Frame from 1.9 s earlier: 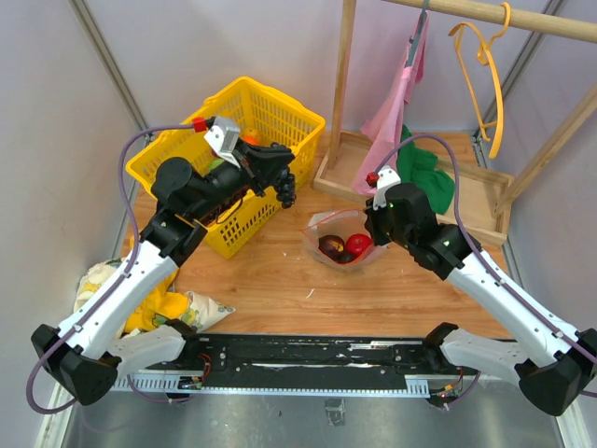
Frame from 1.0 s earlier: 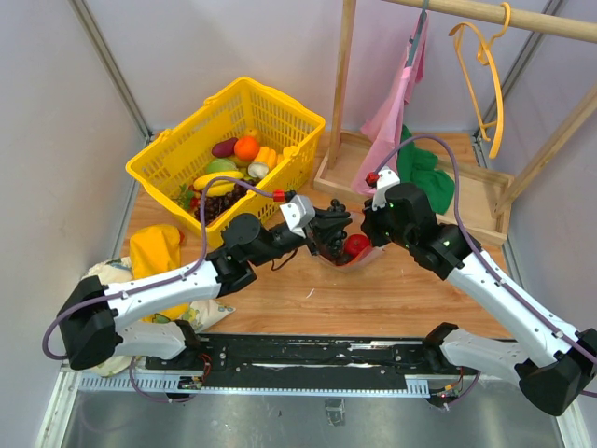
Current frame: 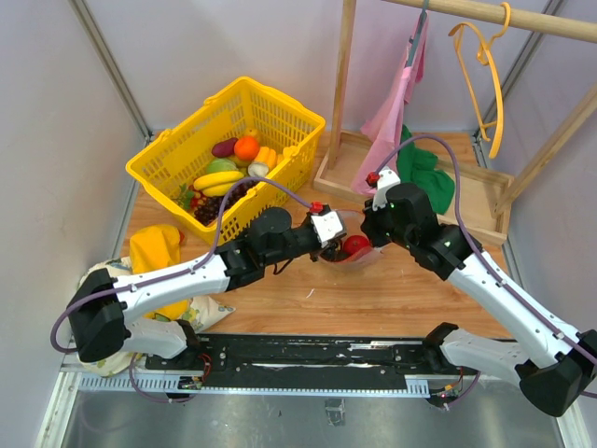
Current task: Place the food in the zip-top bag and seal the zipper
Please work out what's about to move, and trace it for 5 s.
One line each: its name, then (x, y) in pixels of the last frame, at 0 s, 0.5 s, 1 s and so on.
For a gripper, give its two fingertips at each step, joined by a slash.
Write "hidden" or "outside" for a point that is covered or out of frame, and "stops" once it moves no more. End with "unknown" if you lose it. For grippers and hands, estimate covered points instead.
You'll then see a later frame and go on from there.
robot's left gripper: (346, 231)/(347, 233) (336, 217)/(347, 237) (316, 201)/(336, 221) (302, 219)/(324, 233) (301, 231)/(313, 237) (313, 216)/(313, 216) (311, 225)/(311, 226) (297, 209)/(315, 217) (236, 160)/(262, 163) (222, 173)/(246, 172) (234, 192)/(256, 193)
robot's right gripper: (362, 226)/(363, 226) (363, 226)/(363, 226) (363, 226)/(363, 225) (363, 225)/(363, 225) (364, 225)/(364, 225) (381, 220)/(381, 220) (380, 221)/(380, 221) (379, 222)/(380, 221) (378, 222)/(378, 222) stops

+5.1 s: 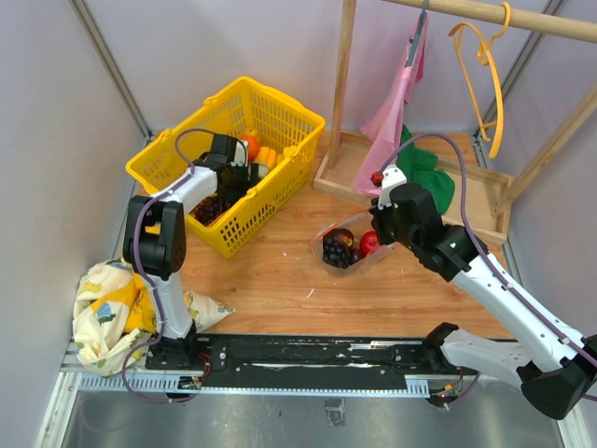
purple grape bunch: (234, 192) (235, 190) (234, 181) (225, 165) (237, 157) (291, 182) (327, 219) (337, 239) (338, 251) (337, 255) (339, 257)
robot's left gripper: (237, 197)/(257, 197) (247, 197)/(253, 198) (237, 180)/(242, 180) (216, 158)/(223, 158) (227, 149)/(233, 150) (282, 170)/(287, 173) (322, 206)/(326, 210) (332, 226)/(337, 231) (330, 236)/(335, 242) (326, 245)/(330, 250) (325, 246)/(331, 250)
robot's right gripper: (373, 222)/(374, 222) (373, 222)/(373, 222) (370, 223)/(371, 223) (369, 224)/(369, 224) (369, 224)/(369, 224) (367, 223)/(367, 223) (363, 221)/(363, 221) (361, 221)/(361, 221) (360, 222)/(360, 222) (357, 224)/(357, 223) (354, 224)/(354, 224)

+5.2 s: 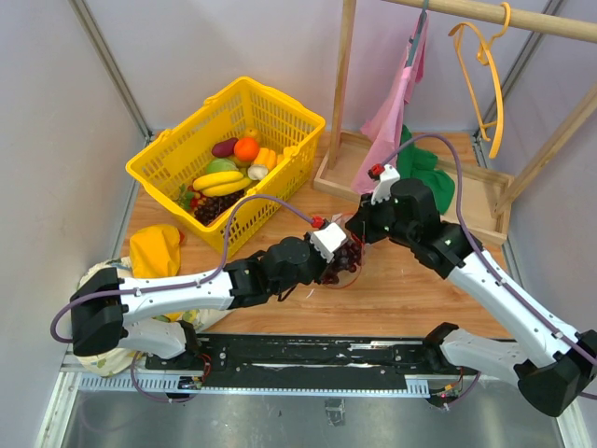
robot's left gripper: (336, 250)/(340, 255) (343, 243)/(348, 248) (334, 242)/(339, 246) (331, 233)/(349, 247) (297, 225)/(320, 238) (315, 241)/(316, 242) (322, 224)/(322, 224) (318, 228)/(318, 228) (299, 204)/(317, 214) (236, 151)/(263, 153) (233, 164)/(256, 160)
robot's right gripper: (346, 225)/(346, 225) (337, 231)/(337, 231) (342, 231)/(342, 231) (351, 225)/(351, 225) (357, 223)/(358, 223) (363, 223)/(364, 223) (381, 220)/(381, 220) (379, 222)/(380, 222) (377, 222)/(377, 222) stops

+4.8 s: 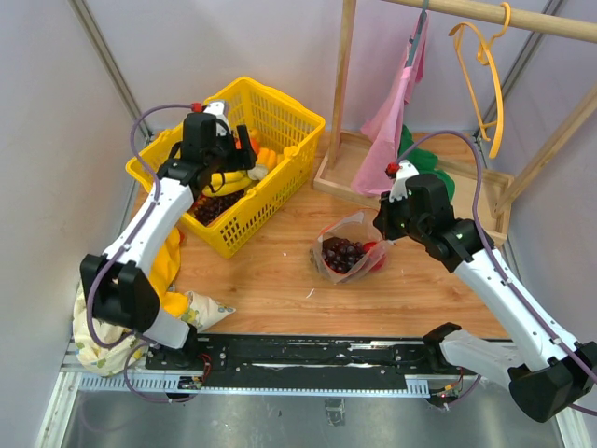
robot's left gripper: (230, 158)/(255, 156) (253, 182)/(274, 175) (267, 191)/(285, 182) (271, 192)/(286, 184) (253, 168)/(270, 163) (239, 159)/(243, 158) (251, 182)/(270, 177) (265, 189)/(283, 183) (275, 191)/(288, 186) (274, 186)/(286, 183) (275, 185)/(290, 182)

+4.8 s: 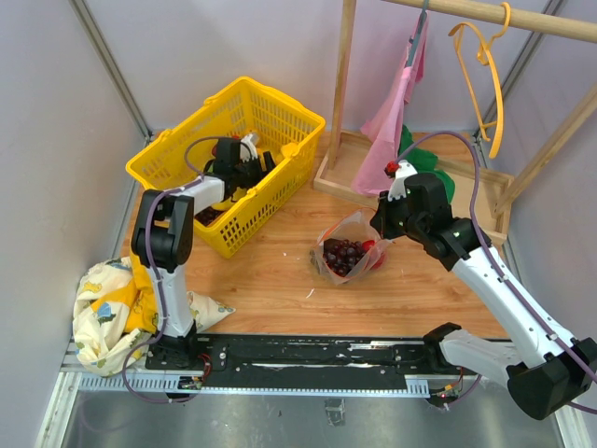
bumpy green fruit: hidden hidden hidden (269, 163) (258, 156) (250, 149) (258, 142) (312, 181) (353, 225) (355, 233) (354, 239)
yellow plastic basket: (229, 164) (230, 164) (231, 162) (229, 165) (225, 172) stops
robot's left gripper: (274, 186)/(288, 183) (277, 183)/(292, 181) (277, 186)/(290, 185) (266, 172)/(281, 172) (247, 156)/(265, 156) (243, 160)/(260, 159) (249, 148)/(267, 151) (303, 180)/(318, 195) (343, 220)/(357, 240) (343, 230)/(360, 247) (343, 233)/(364, 255)

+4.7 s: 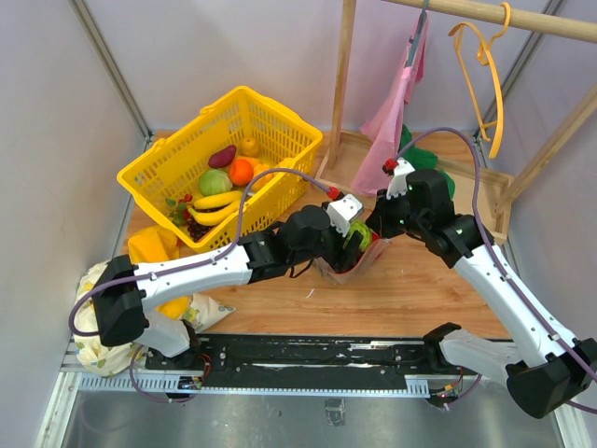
purple grape bunch: (341, 259) (341, 257) (340, 256) (339, 254) (331, 255) (323, 259) (325, 259) (329, 256) (329, 255) (336, 255) (339, 258)
clear zip-top bag: (349, 249) (349, 249) (348, 248) (348, 247) (344, 248) (335, 252) (338, 253) (343, 253) (343, 251) (348, 249) (349, 250)
bumpy green fruit: (356, 235) (352, 242) (348, 249) (344, 255) (343, 257) (348, 257) (356, 257) (362, 256) (365, 250) (370, 246) (370, 245)
robot's left gripper: (342, 232)/(361, 250) (341, 233)/(363, 255) (315, 232)/(339, 249) (310, 245)/(314, 247) (320, 232)/(320, 232) (312, 235)/(312, 235) (301, 232)/(301, 232) (298, 228)/(298, 228) (298, 230)/(298, 230) (285, 205)/(296, 210) (216, 166)/(238, 167)

